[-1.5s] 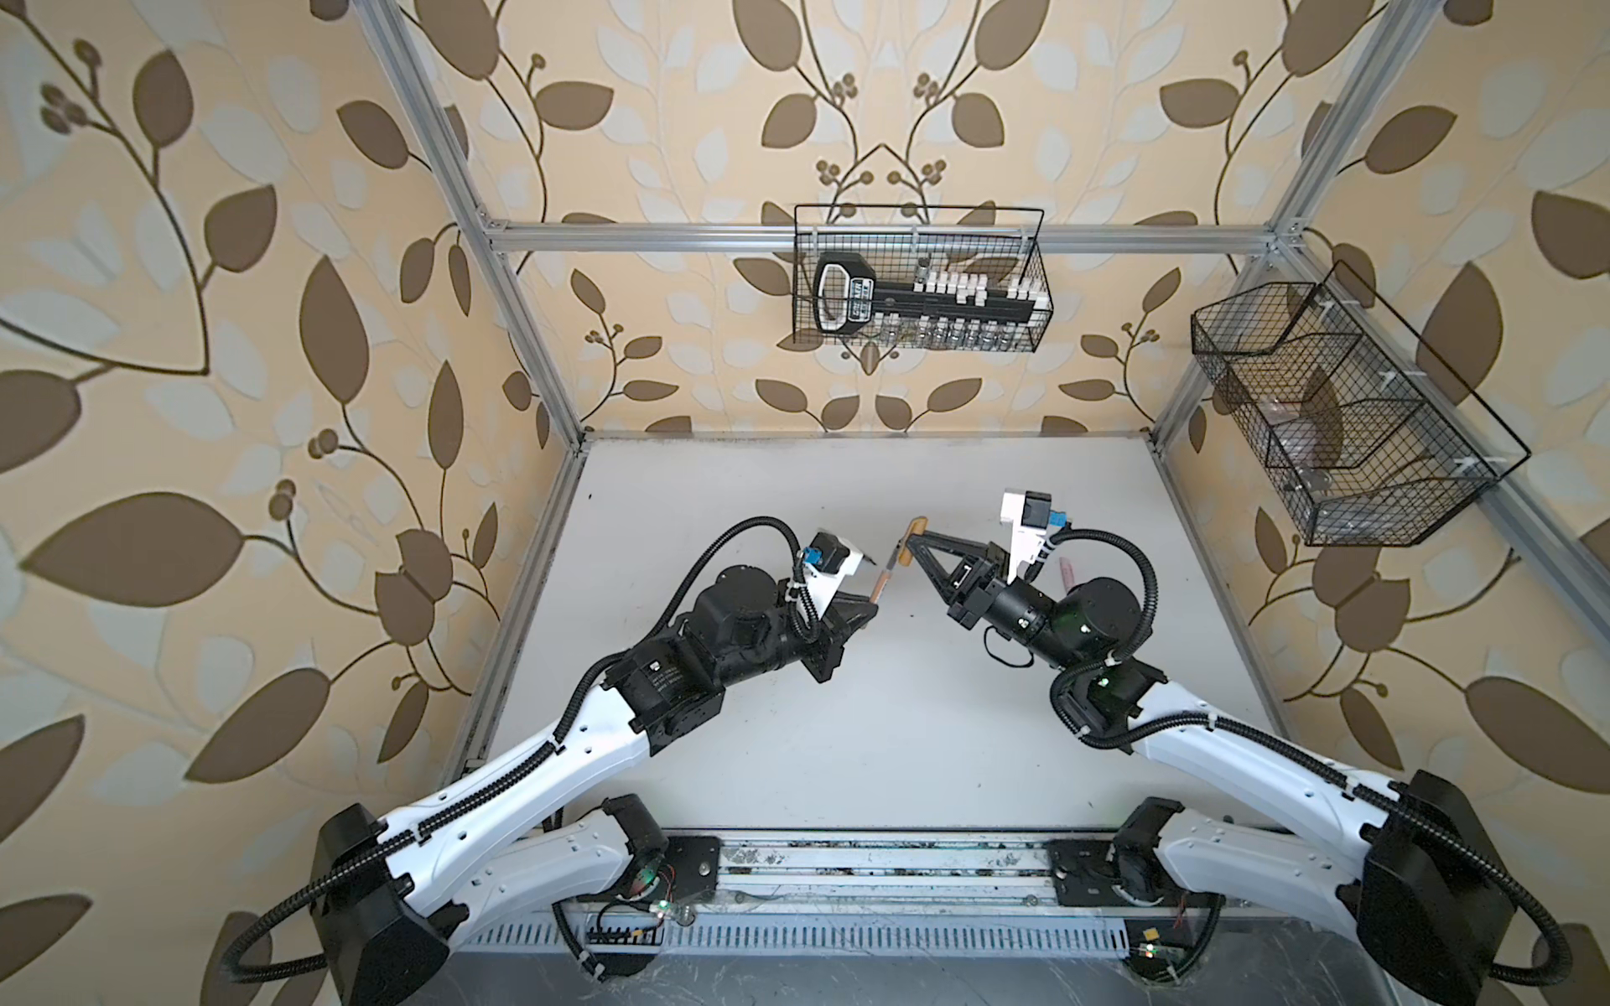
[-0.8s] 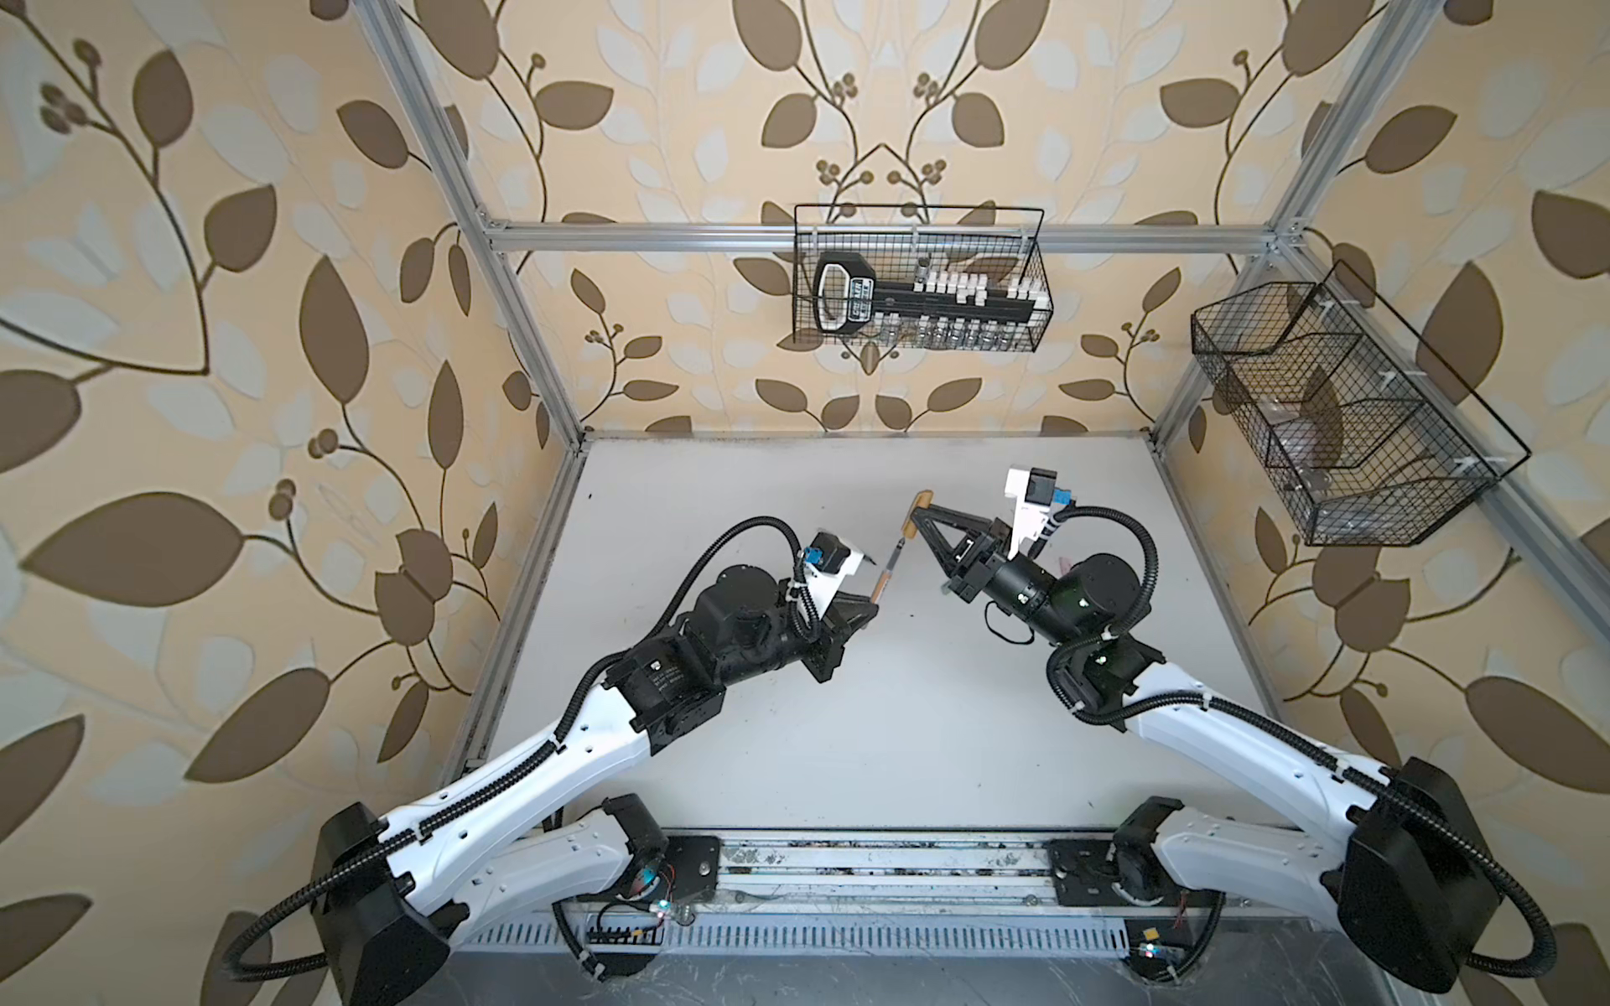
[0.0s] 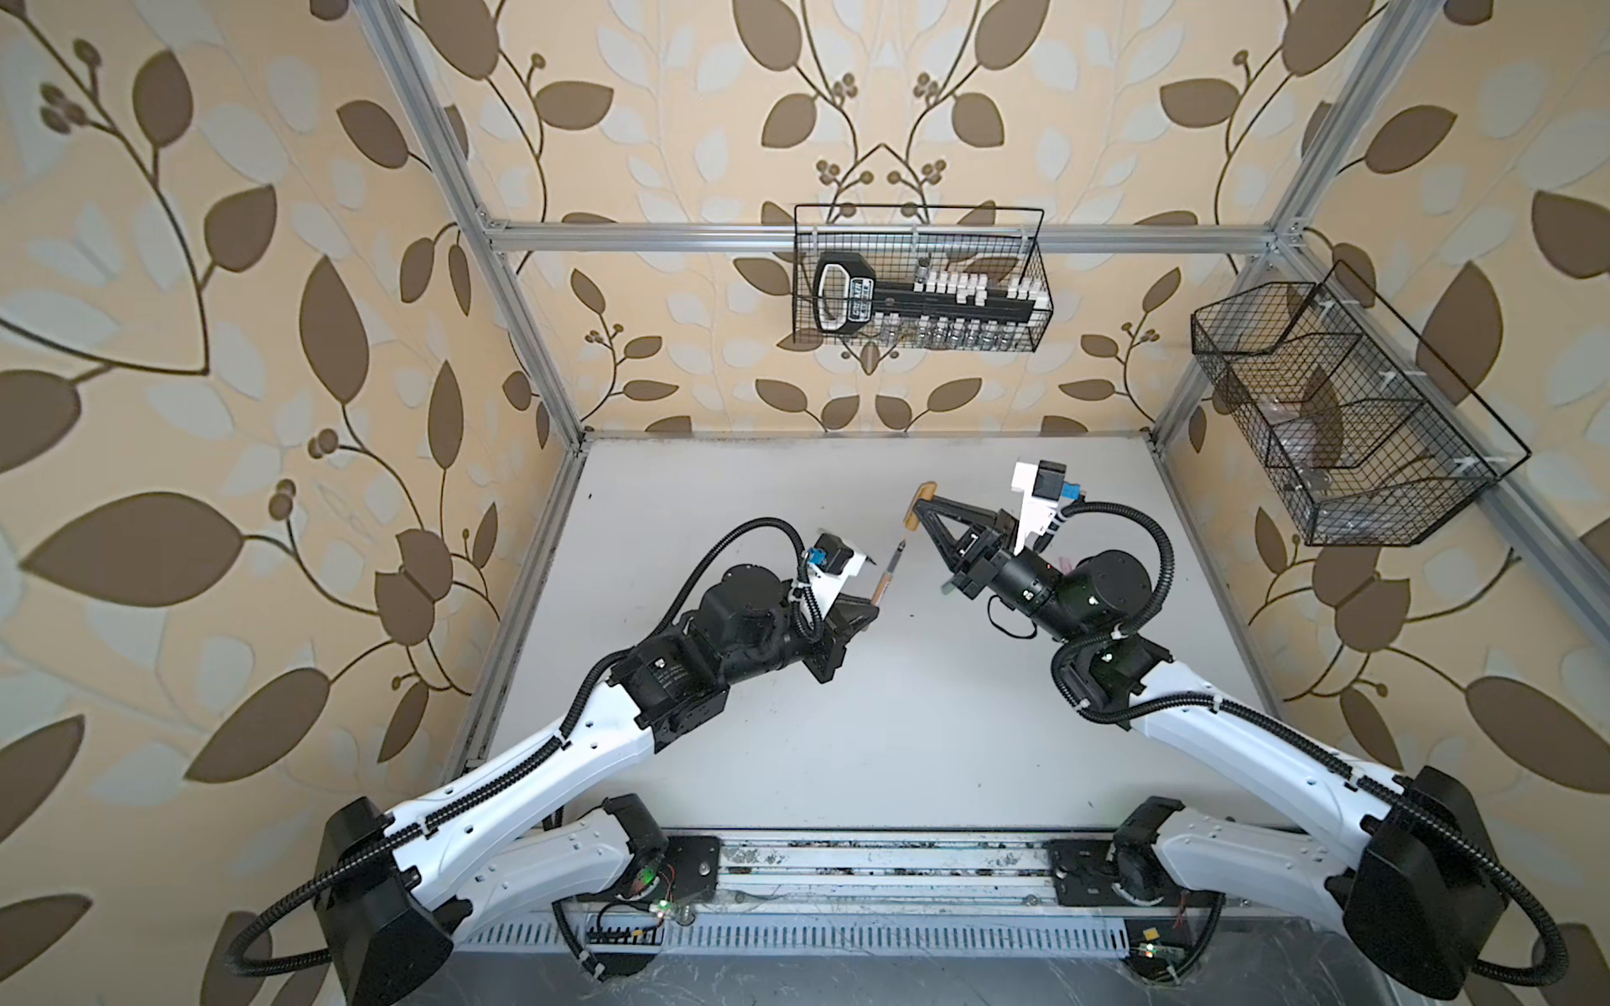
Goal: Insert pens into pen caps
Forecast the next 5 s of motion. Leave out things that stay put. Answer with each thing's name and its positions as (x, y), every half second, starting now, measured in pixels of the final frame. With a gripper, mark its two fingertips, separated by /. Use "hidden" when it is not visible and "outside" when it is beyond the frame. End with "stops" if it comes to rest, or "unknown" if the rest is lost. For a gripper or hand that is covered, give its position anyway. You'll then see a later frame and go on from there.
orange pen cap: (921, 506) (916, 511) (908, 517) (906, 518) (902, 525) (898, 532) (898, 532) (900, 526) (904, 527) stops
robot's left gripper: (872, 609)/(875, 612) (872, 608)/(875, 611) (871, 602)/(873, 605) (868, 599)/(871, 602) (867, 598)/(870, 601) (864, 596)/(867, 599) (868, 584)/(870, 588) (871, 582)/(874, 586) (874, 585)/(877, 589) (868, 578)/(883, 594) (856, 562)/(897, 604)
robot's right gripper: (919, 502)/(921, 500) (915, 507)/(917, 505) (909, 512)/(910, 510) (904, 516)/(905, 514) (902, 519)/(903, 517) (897, 529)/(899, 526) (891, 547)/(901, 536) (897, 551)/(909, 532) (879, 549)/(886, 535) (875, 542)/(876, 540) (888, 544)/(890, 542)

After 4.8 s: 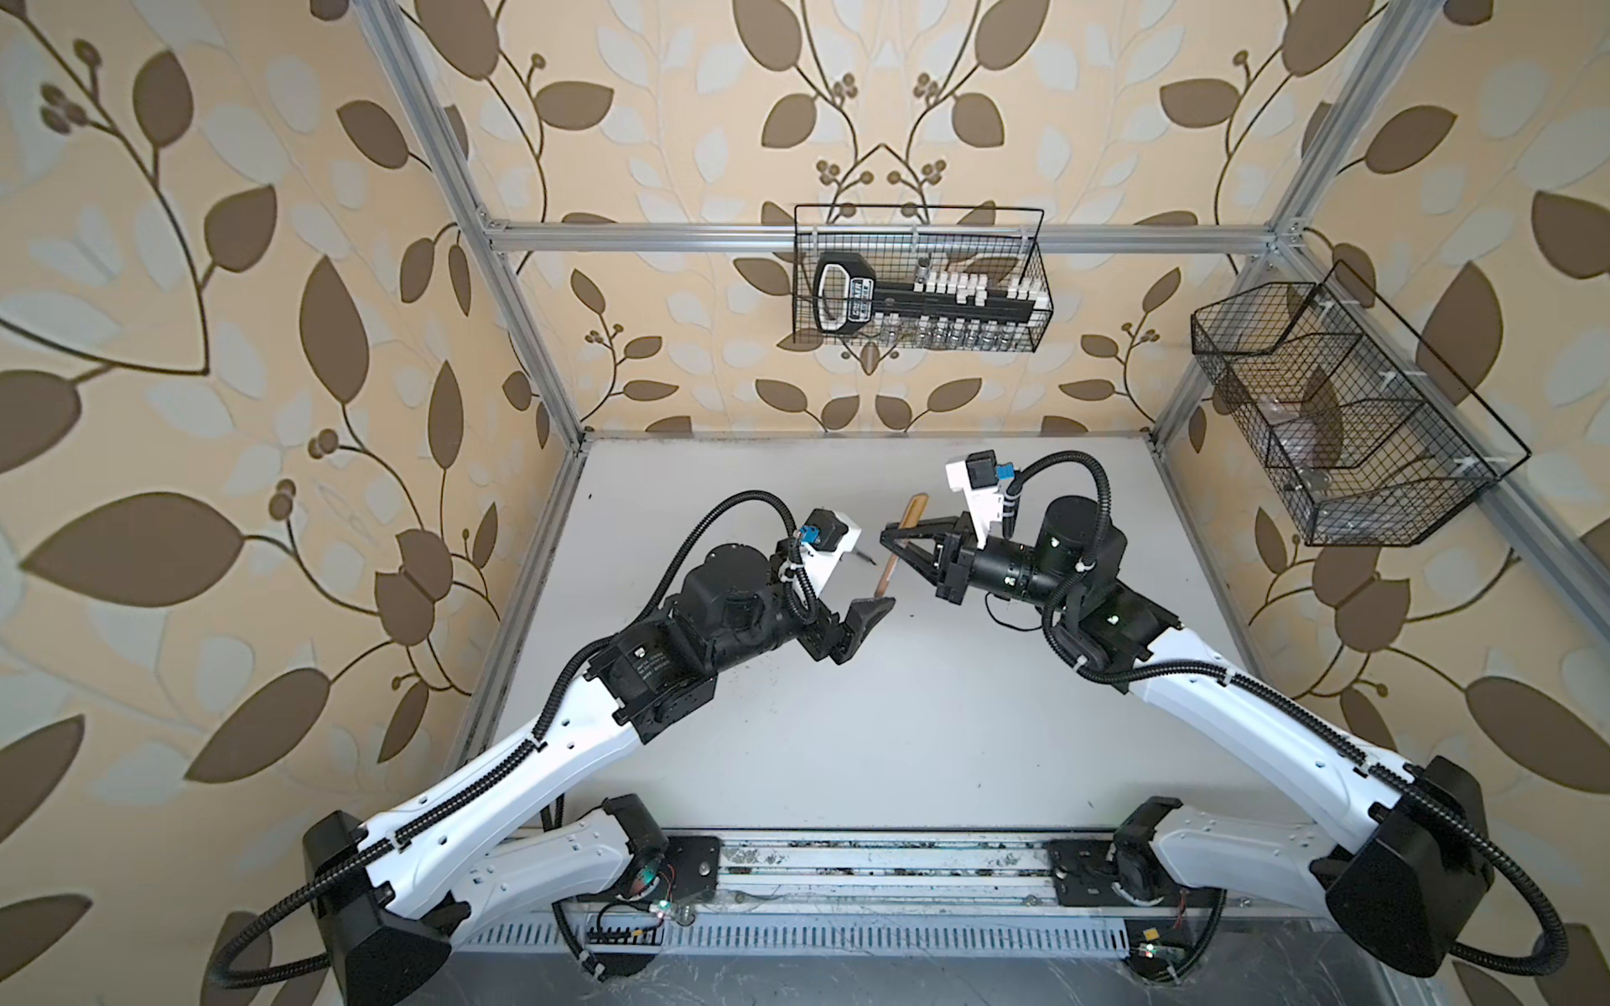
robot's left gripper: (846, 556)/(892, 604) (863, 568)/(894, 600) (888, 587)/(910, 612) (895, 589)/(910, 606) (897, 590)/(909, 603) (898, 589)/(906, 598) (902, 593)/(906, 598) (892, 586)/(896, 590) (895, 599)/(899, 603) stops
robot's right gripper: (884, 534)/(886, 532) (898, 549)/(900, 546) (896, 546)/(899, 543) (890, 544)/(893, 541) (890, 541)/(892, 538) (890, 544)/(893, 541) (896, 543)/(898, 541) (901, 565)/(913, 551) (928, 516)/(937, 506) (909, 511)/(918, 500) (903, 511)/(907, 507)

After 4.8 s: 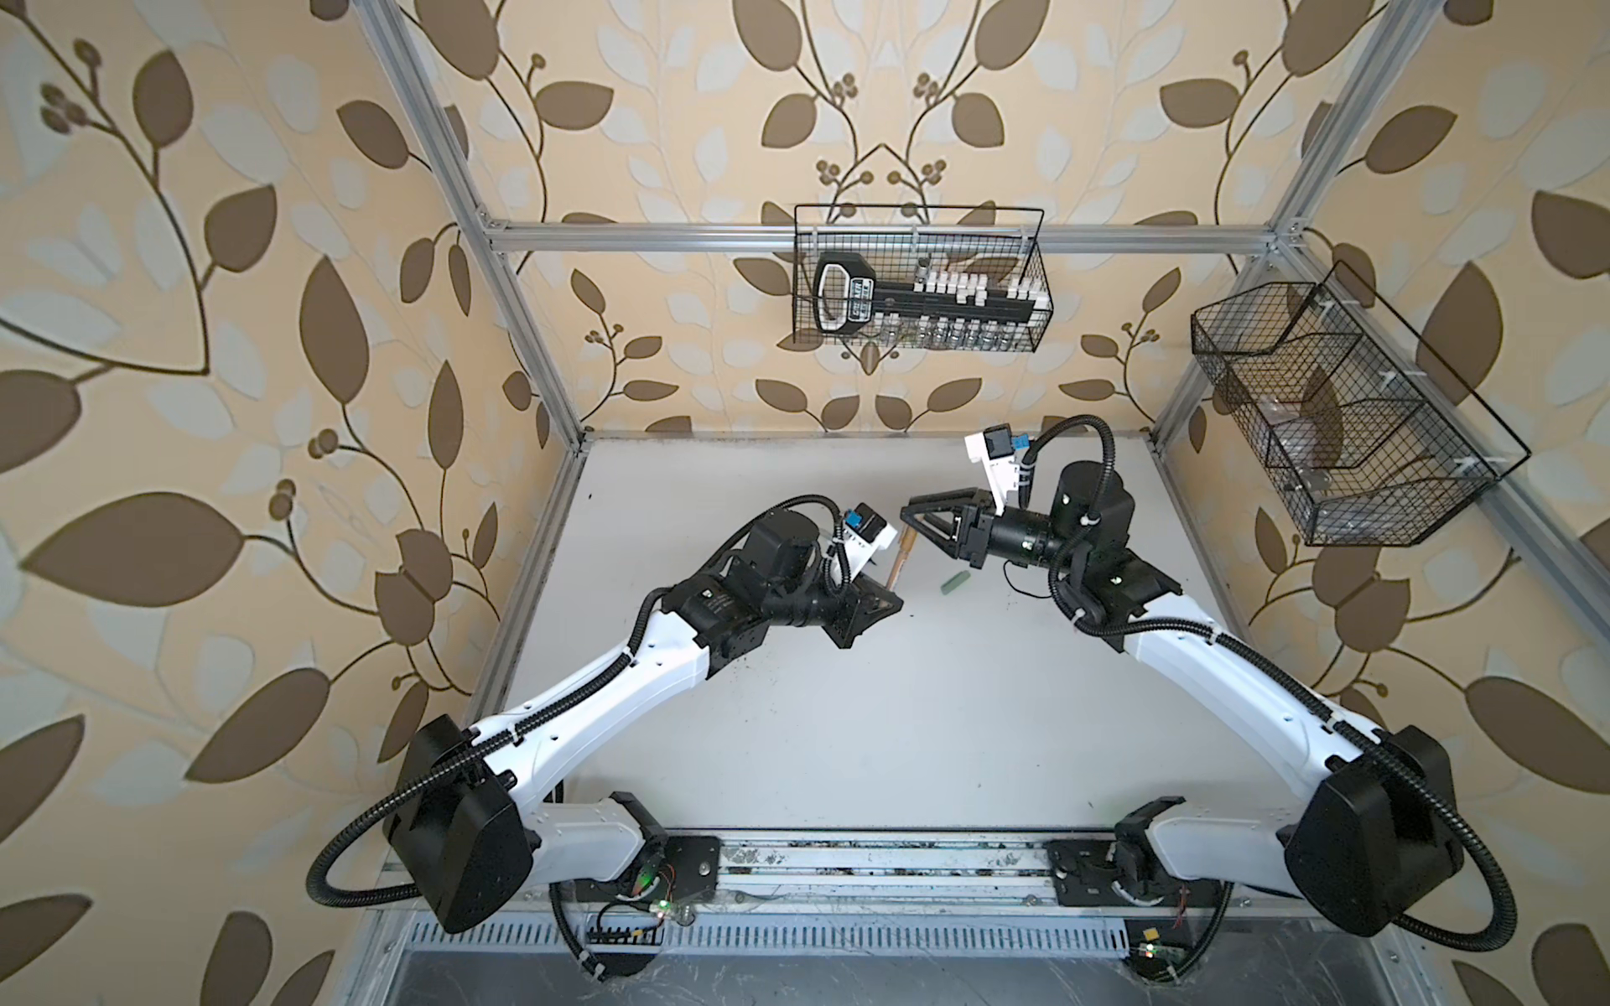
orange pen: (898, 558) (896, 558) (893, 563) (886, 572) (881, 579) (885, 581) (889, 559) (883, 529) (902, 561) stops
orange pen cap: (908, 531) (906, 536) (906, 541) (900, 548) (896, 554) (900, 557) (903, 536) (893, 499) (912, 533) stops
robot's left gripper: (896, 601)/(900, 605) (891, 597)/(895, 601) (883, 594)/(888, 598) (879, 604)/(884, 608) (869, 610)/(873, 614) (874, 605)/(878, 609) (885, 599)/(889, 603) (877, 572)/(881, 575) (900, 605)/(904, 609) stops
robot's right gripper: (904, 511)/(910, 504) (901, 513)/(903, 511) (907, 525)/(909, 524) (899, 536)/(902, 535) (889, 547)/(891, 547) (900, 545)/(902, 545) (913, 531)/(916, 531) (916, 566)/(933, 560) (913, 534)/(929, 524) (916, 516)/(930, 510) (912, 518)/(916, 517)

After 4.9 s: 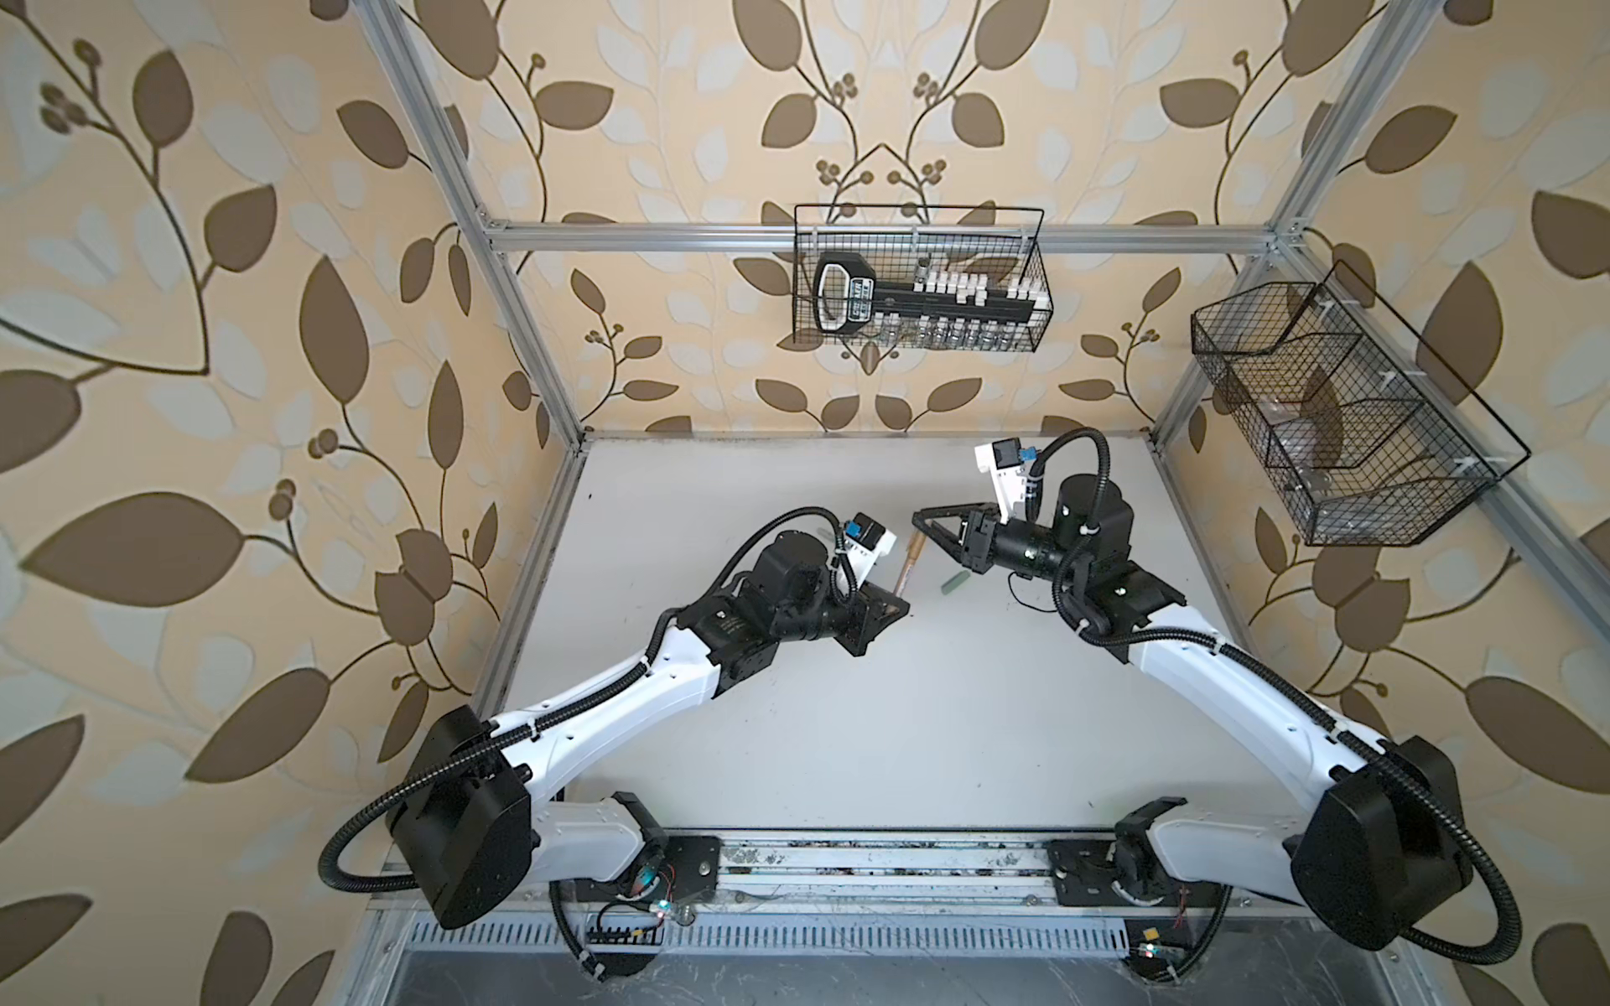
orange pen: (906, 568) (896, 563) (908, 556) (956, 566) (994, 577) (1012, 583) (1030, 590) (1038, 602) stops
orange pen cap: (918, 541) (908, 538) (920, 531) (971, 537) (1007, 546) (1020, 555) (1034, 564) (1037, 574) stops
robot's left gripper: (903, 605)/(907, 609) (891, 597)/(895, 600) (894, 587)/(899, 592) (893, 538)/(939, 575) (779, 548)/(847, 568) (734, 594)/(804, 606) (732, 594)/(802, 605) (723, 605)/(793, 613) (719, 609)/(790, 616) (714, 607)/(785, 614) (721, 581)/(793, 588)
robot's right gripper: (915, 517)/(921, 515) (906, 517)/(908, 516) (916, 509)/(919, 507) (972, 517)/(975, 517) (1022, 523)/(1026, 524) (1041, 573)/(1046, 574) (1031, 545)/(1035, 546) (1030, 561)/(1035, 561) (1025, 564)/(1039, 565) (1023, 529)/(1045, 531) (900, 532)/(928, 523)

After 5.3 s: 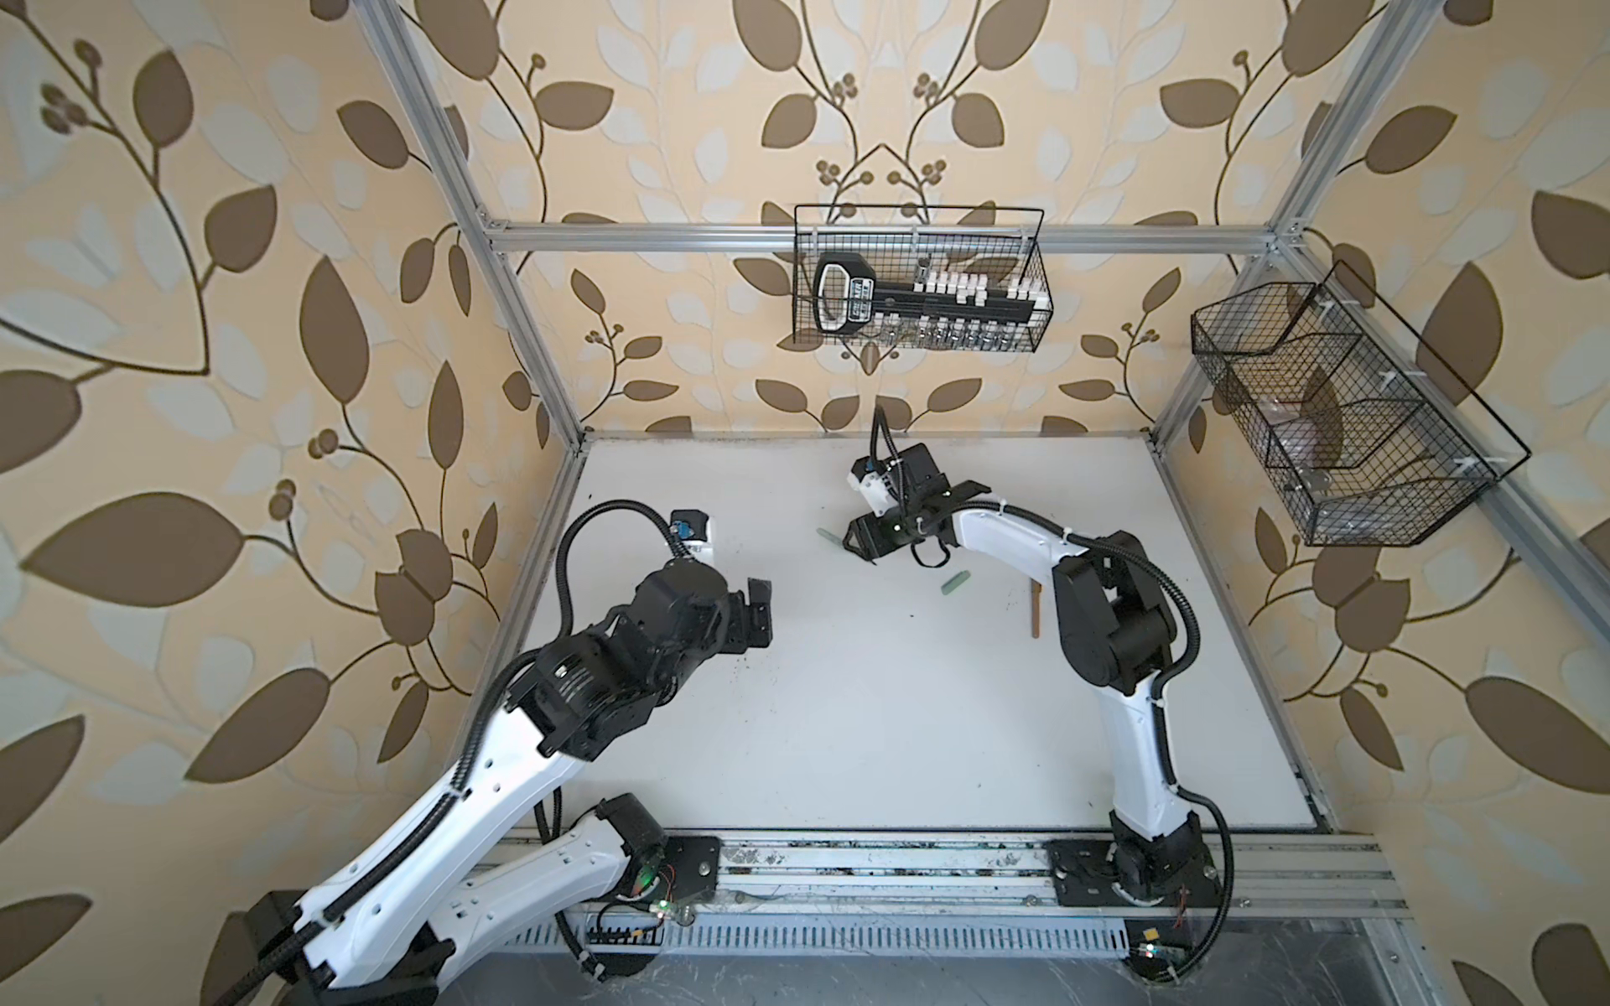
green pen: (848, 546) (850, 546) (842, 552) (829, 559) (806, 573) (797, 583) stops
robot's left gripper: (692, 587)/(767, 588) (671, 605)/(747, 603) (676, 605)/(751, 604) (675, 606)/(751, 606) (677, 605)/(753, 606) (677, 602)/(753, 604) (706, 574)/(778, 580) (774, 532)/(832, 541) (793, 554)/(844, 562) (791, 555)/(842, 565) (771, 584)/(824, 592)
robot's right gripper: (847, 541)/(873, 529) (829, 539)/(856, 528) (819, 557)/(844, 547) (814, 566)/(832, 556) (809, 581)/(818, 574) (828, 623)/(835, 617) (852, 643)/(868, 628) (907, 644)/(931, 632) (930, 654)/(958, 645) stops

